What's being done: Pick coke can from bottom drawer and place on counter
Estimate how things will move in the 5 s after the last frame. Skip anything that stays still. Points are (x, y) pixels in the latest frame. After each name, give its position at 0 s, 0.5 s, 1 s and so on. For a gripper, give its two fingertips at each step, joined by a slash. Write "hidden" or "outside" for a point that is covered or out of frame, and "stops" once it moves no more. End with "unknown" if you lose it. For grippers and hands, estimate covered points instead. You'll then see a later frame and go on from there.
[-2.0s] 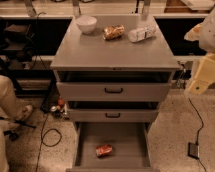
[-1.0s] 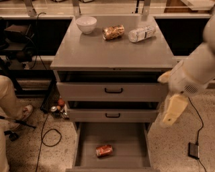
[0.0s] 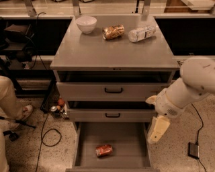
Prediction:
robot gripper: (146, 101)/(151, 142) (135, 118)/(138, 155) (128, 127)/(130, 161) (124, 132)/(125, 164) (123, 132)/(124, 163) (121, 132)/(122, 163) (119, 133)/(120, 163) (117, 133)/(118, 162) (114, 132)/(115, 160) (110, 132)/(112, 160) (105, 134)/(108, 161)

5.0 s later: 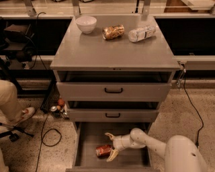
red coke can: (104, 150) (104, 150) (104, 150) (104, 149) (105, 149) (110, 149) (125, 147) (128, 146) (132, 146) (137, 145) (136, 144)
robot gripper: (105, 134)/(108, 161) (101, 135)/(104, 162) (99, 138)/(102, 160) (97, 142)/(99, 157) (98, 144)/(100, 156) (104, 144)/(106, 156) (119, 141)/(121, 155) (122, 140)/(124, 154) (125, 139)/(127, 154) (129, 137)/(131, 153) (129, 137)/(130, 153)

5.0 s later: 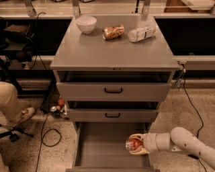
red coke can: (136, 144) (144, 134) (152, 123) (157, 117) (162, 109) (170, 97) (178, 85) (177, 77) (174, 63) (168, 53) (158, 49)
robot gripper: (129, 137)/(130, 153) (137, 126)/(138, 143) (144, 115)/(145, 133) (149, 107)/(150, 126) (155, 100)/(156, 119) (162, 89)/(163, 107) (170, 76)/(169, 94) (168, 68)/(167, 85) (165, 54)/(164, 70) (159, 43)/(157, 58) (149, 40)/(147, 54)

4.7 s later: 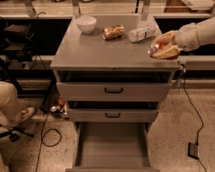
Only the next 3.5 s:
red coke can: (164, 51) (156, 49) (149, 48) (144, 49) (141, 49) stops
robot gripper: (154, 41)/(153, 56) (146, 39)/(145, 53) (140, 39)/(139, 53) (135, 40)/(134, 53) (136, 35)/(134, 56) (140, 29)/(137, 60) (153, 29)/(147, 60) (164, 28)/(156, 59)

